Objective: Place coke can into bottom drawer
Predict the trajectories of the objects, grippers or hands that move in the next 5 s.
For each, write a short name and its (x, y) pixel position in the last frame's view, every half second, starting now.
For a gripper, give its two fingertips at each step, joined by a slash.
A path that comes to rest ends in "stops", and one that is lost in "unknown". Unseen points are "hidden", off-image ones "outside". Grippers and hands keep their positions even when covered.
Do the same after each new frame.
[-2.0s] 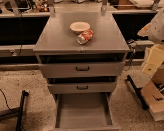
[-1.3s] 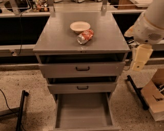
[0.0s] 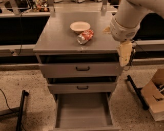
red coke can: (86, 37) (86, 37) (86, 37) (86, 37) (86, 37) (86, 37) (86, 37) (86, 37) (86, 37) (88, 37) (93, 36)
robot gripper: (103, 32)/(123, 65) (97, 24)/(122, 50) (93, 21)/(121, 44) (90, 21)/(118, 42) (84, 24)/(112, 42) (81, 23)/(108, 40) (80, 23)/(106, 39) (79, 27)/(103, 41) (79, 32)/(100, 44) (82, 36)/(96, 44) (87, 34)/(97, 43)

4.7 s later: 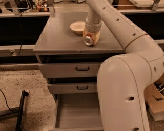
red coke can: (89, 38) (94, 35) (99, 32) (108, 40) (120, 51) (119, 54) (116, 63) (113, 75) (110, 81) (115, 96) (113, 102)
robot gripper: (84, 38)/(94, 45) (88, 32)/(98, 42) (93, 27)/(102, 40) (103, 33)/(109, 48) (115, 45)/(120, 60) (114, 47)/(118, 62) (112, 56)/(112, 70) (110, 68)/(108, 80) (107, 74)/(105, 85) (111, 89)/(110, 99) (109, 95)/(107, 105)

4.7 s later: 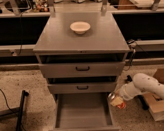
red coke can: (117, 101) (111, 103) (105, 105) (100, 106) (98, 107) (96, 107) (95, 107) (93, 108) (92, 108) (91, 110) (91, 111)
robot gripper: (113, 94)/(111, 104) (107, 96)/(105, 106) (101, 98)/(99, 108) (97, 100)/(95, 109) (95, 101)/(93, 110) (94, 101)/(91, 111) (93, 101)/(91, 110) (90, 102)/(89, 111) (90, 102)/(88, 111) (91, 100)/(90, 115) (93, 99)/(93, 118)

